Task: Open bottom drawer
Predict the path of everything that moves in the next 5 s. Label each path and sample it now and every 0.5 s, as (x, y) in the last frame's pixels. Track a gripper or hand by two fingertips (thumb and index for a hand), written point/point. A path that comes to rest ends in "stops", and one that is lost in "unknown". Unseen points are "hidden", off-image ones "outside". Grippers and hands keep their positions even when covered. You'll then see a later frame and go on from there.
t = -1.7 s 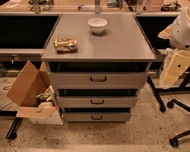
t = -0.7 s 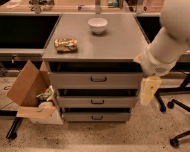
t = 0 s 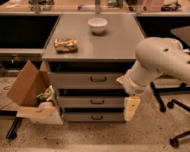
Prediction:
robot gripper: (117, 80)/(127, 119) (116, 91)/(126, 128) (114, 101)/(125, 137) (112, 112)/(122, 144) (110, 116)/(120, 145) (110, 117)/(119, 144) (110, 116)/(117, 142) (111, 115)/(116, 139) (113, 113)/(116, 136) (113, 112)/(116, 134) (114, 112)/(117, 134)

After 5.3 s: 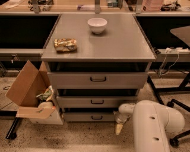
grey drawer with black handle: (97, 115) (97, 115) (97, 116) (97, 118) (97, 119) (97, 119) (97, 119) (97, 119) (97, 119) (97, 120) (97, 122)
robot gripper: (114, 112)/(117, 134) (114, 113)/(116, 129) (114, 115)/(115, 123) (115, 116)/(115, 122) (115, 120)/(115, 125) (115, 120)/(115, 125) (115, 120)/(115, 125) (114, 118)/(117, 131) (113, 117)/(117, 136) (112, 119)/(117, 140) (110, 124)/(115, 143)
human hand: outside outside outside outside (52, 105)/(53, 108) (47, 102)/(49, 106) (41, 85)/(44, 88) outside outside outside outside

